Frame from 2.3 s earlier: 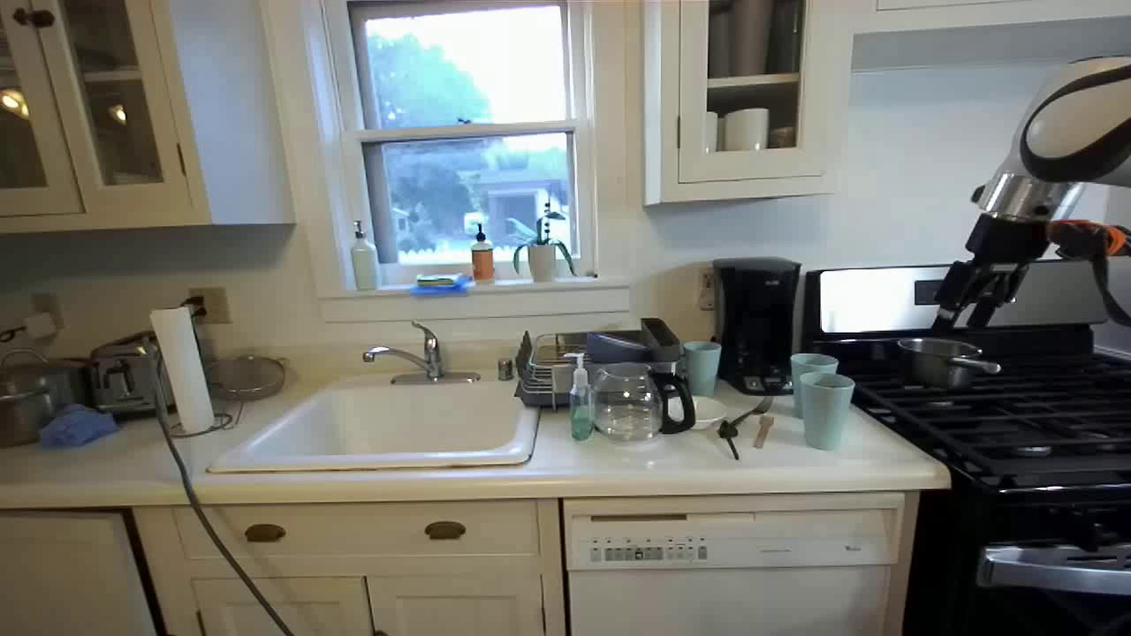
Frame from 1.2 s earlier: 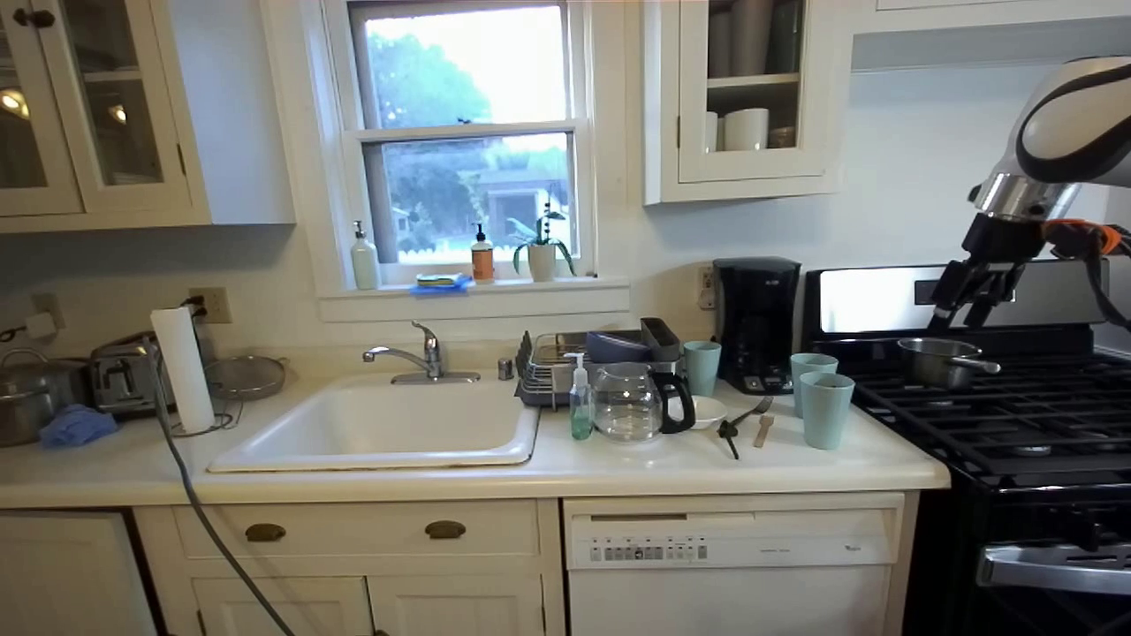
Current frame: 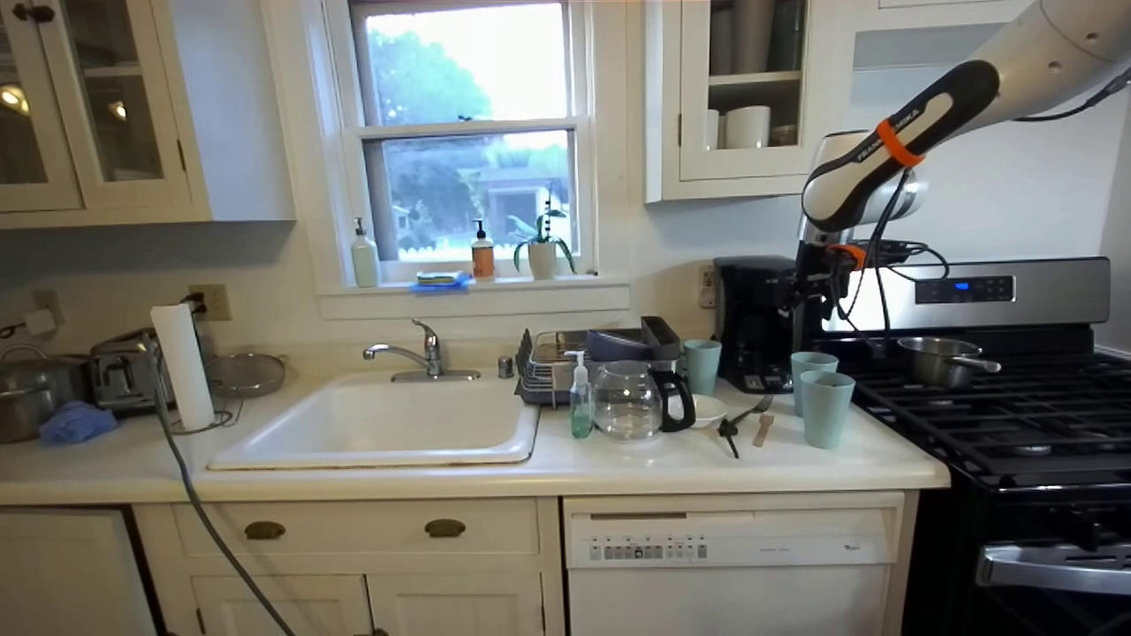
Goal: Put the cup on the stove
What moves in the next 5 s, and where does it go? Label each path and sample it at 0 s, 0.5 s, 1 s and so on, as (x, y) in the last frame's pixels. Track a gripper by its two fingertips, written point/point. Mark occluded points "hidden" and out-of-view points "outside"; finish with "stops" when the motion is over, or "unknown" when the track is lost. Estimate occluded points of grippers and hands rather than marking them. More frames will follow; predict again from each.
light teal cup: (813, 385) (813, 385) (813, 385) (814, 385) (815, 385) (817, 385) (838, 366) (894, 343) (952, 326) (972, 321) (978, 307)
gripper: (823, 320)/(786, 328) (816, 330)/(780, 338) (816, 335)/(780, 342) (816, 355)/(779, 361) (804, 369)/(779, 372) (798, 370)/(794, 371) (817, 353)/(815, 353) (871, 326)/(868, 326) (935, 307)/(932, 308) (949, 303)/(946, 303) (952, 290)/(949, 290)

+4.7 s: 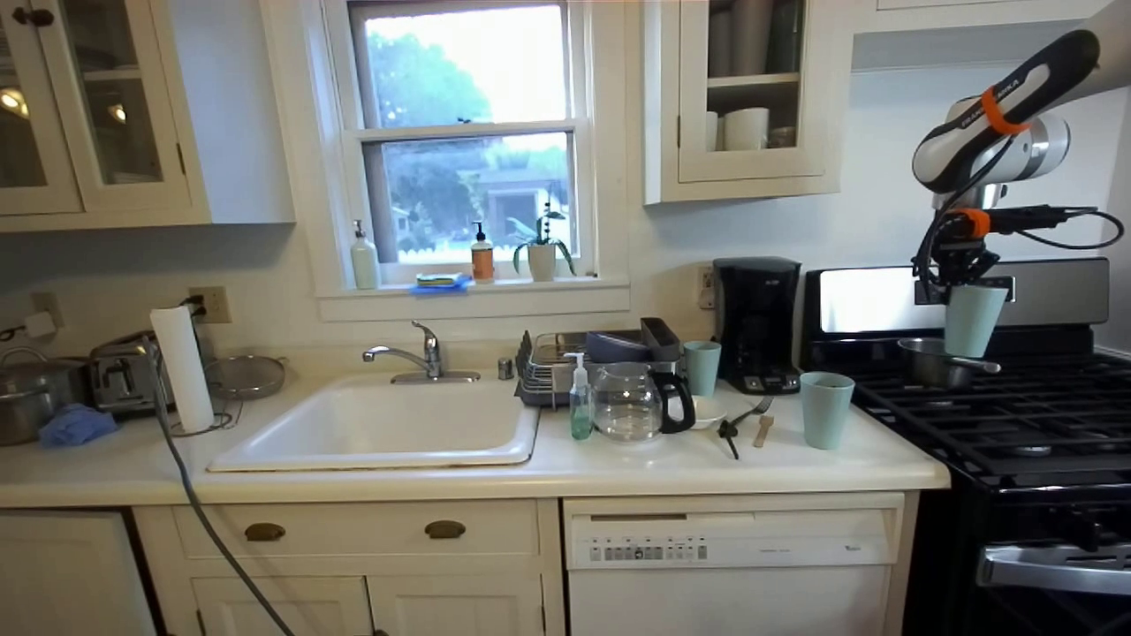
light teal cup: (972, 320) (992, 299) (1034, 302) (1065, 321) (1063, 326) (1068, 337) (1072, 349) (1065, 356) (1062, 360) stops
gripper: (949, 303)/(946, 303) (967, 274)/(964, 274) (1008, 281)/(1005, 281) (1042, 306)/(1038, 307) (1038, 306)/(1035, 306) (1042, 318)/(1039, 318) (1050, 332)/(1047, 333) (1041, 339)/(1038, 339) (1037, 343)/(1034, 343) stops

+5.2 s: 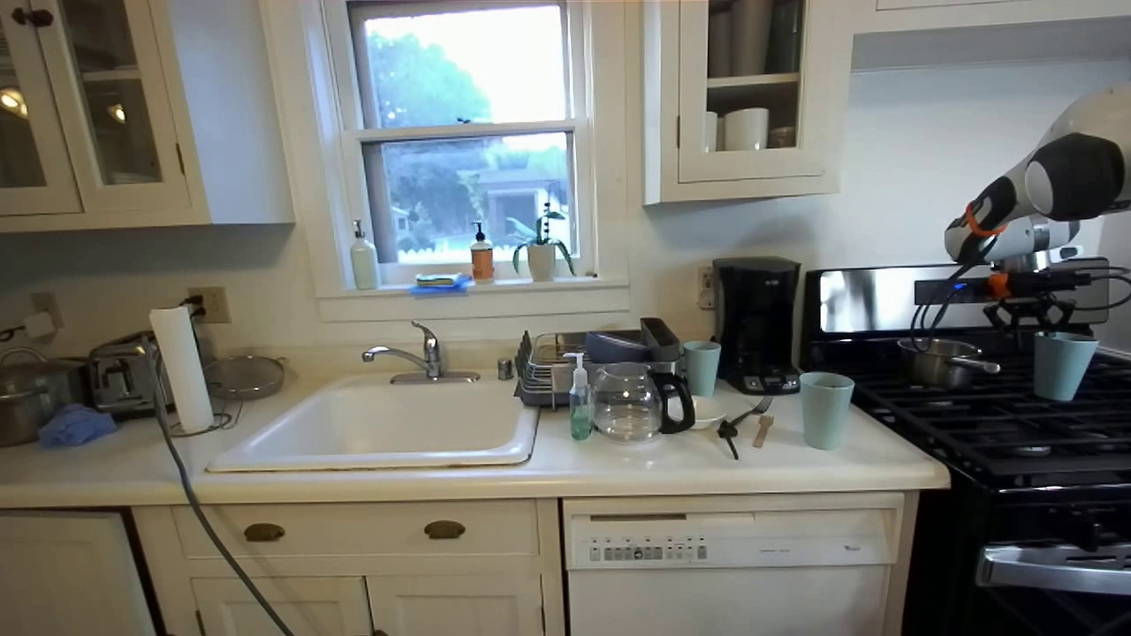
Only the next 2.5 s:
gripper: (1048, 346)/(1021, 347) (1065, 339)/(1010, 340) (1088, 302)/(1028, 307) (1121, 266)/(1060, 276) (1097, 270)/(1041, 277) (1066, 282)/(1012, 284)

